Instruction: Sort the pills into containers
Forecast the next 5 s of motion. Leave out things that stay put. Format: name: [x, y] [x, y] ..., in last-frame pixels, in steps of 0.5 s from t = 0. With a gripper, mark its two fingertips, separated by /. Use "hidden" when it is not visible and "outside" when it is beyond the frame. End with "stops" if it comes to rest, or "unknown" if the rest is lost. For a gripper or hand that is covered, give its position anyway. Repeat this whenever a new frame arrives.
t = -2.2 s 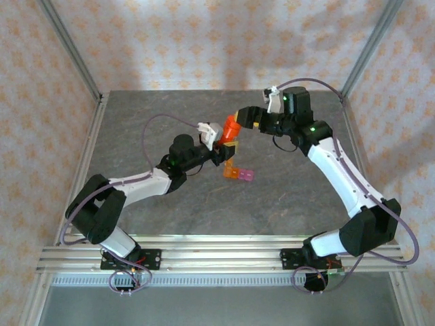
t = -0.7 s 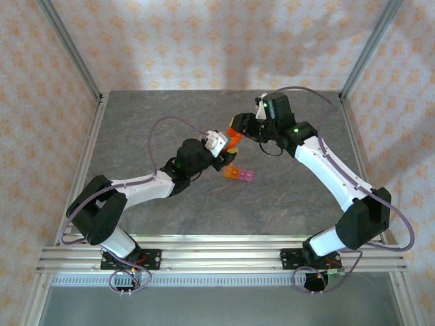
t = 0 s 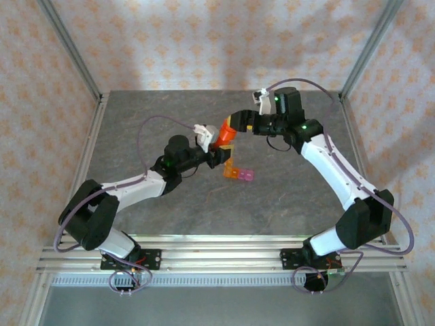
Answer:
orange bottle cap: [229, 125] [232, 131] [233, 135] [232, 135] [230, 133] [229, 129] [230, 133] [230, 135] [229, 136] [228, 134] [224, 129]
robot's left gripper: [225, 137]/[233, 145] [222, 137]/[231, 147] [223, 140]/[232, 150] [223, 139]/[232, 149] [226, 140]/[233, 149] [221, 137]/[229, 146] [219, 139]/[228, 149] [219, 141]/[228, 150] [219, 141]/[228, 151] [221, 143]/[229, 151] [215, 138]/[224, 146]
robot's right gripper: [229, 121]/[242, 123] [236, 111]/[252, 121] [228, 123]/[243, 132] [230, 130]/[239, 135] [228, 129]/[235, 130] [230, 120]/[242, 124] [226, 119]/[240, 129] [225, 125]/[236, 133] [226, 132]/[234, 138] [225, 133]/[232, 134] [235, 117]/[248, 125]

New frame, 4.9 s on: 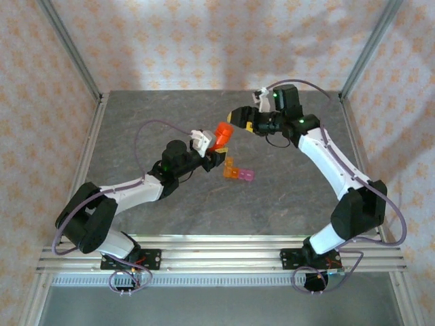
orange bottle cap: [224, 128] [226, 133] [229, 137] [230, 136] [227, 132] [226, 128] [229, 134] [229, 135] [230, 136] [230, 134] [230, 131]
robot's right gripper: [229, 120]/[241, 125] [234, 119]/[248, 130] [225, 128]/[239, 137] [227, 132]/[235, 137] [226, 128]/[232, 130] [230, 114]/[243, 123] [225, 122]/[240, 132] [224, 127]/[238, 136] [227, 130]/[236, 136] [231, 129]/[238, 132] [231, 128]/[240, 126]

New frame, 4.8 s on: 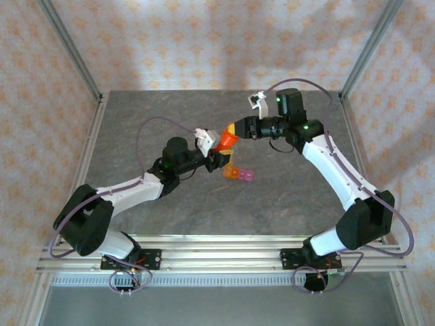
robot's right gripper: [232, 128]/[237, 127] [238, 115]/[252, 122] [231, 122]/[245, 132] [227, 126]/[241, 136] [227, 130]/[239, 138] [230, 132]/[237, 136] [230, 130]/[236, 129] [231, 123]/[242, 124] [235, 116]/[249, 126] [228, 124]/[242, 133] [229, 126]/[241, 134]

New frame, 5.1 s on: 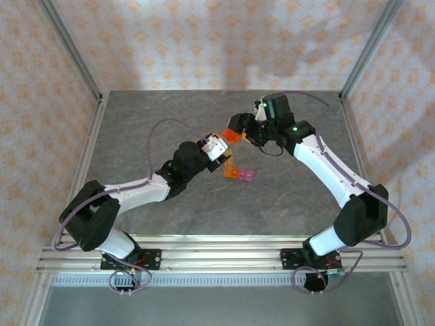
orange pill bottle: [224, 143] [224, 143] [222, 143] [217, 144] [213, 144] [211, 142] [209, 143] [208, 143] [207, 144] [207, 144] [207, 148]
orange bottle cap: [232, 135] [232, 134] [237, 128] [249, 126] [260, 145] [268, 156] hidden hidden hidden hidden hidden
robot's left gripper: [221, 138]/[229, 148] [220, 138]/[229, 148] [220, 140]/[228, 150] [216, 144]/[224, 154] [210, 144]/[219, 152] [208, 142]/[217, 150] [207, 141]/[217, 149] [203, 144]/[213, 151] [202, 146]/[213, 153] stops
robot's right gripper: [229, 127]/[240, 134] [230, 129]/[238, 134] [230, 128]/[237, 130] [245, 122]/[253, 123] [258, 145]/[267, 148] [267, 150]/[276, 154] [263, 148]/[278, 153] [256, 152]/[261, 154] [249, 166]/[251, 167] [247, 174]/[249, 174] [248, 173]/[252, 174]

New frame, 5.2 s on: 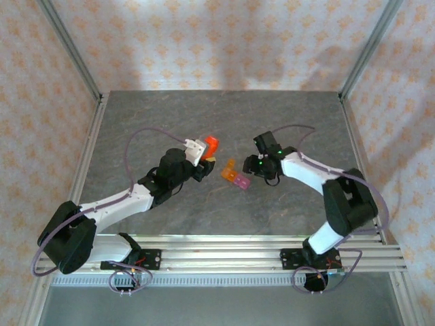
orange pill bottle: [207, 149] [210, 161] [212, 168] [214, 173] stops
robot's left gripper: [203, 151]/[213, 158] [205, 163]/[214, 170] [207, 170]/[215, 178] [208, 176]/[217, 184] [209, 176]/[218, 184] [210, 176]/[218, 184] [210, 178]/[218, 185] [209, 177]/[217, 185] [208, 177]/[216, 184] stops
robot's right gripper: [247, 169]/[260, 172] [249, 167]/[266, 170] [247, 174]/[263, 176] [246, 177]/[262, 178] stops

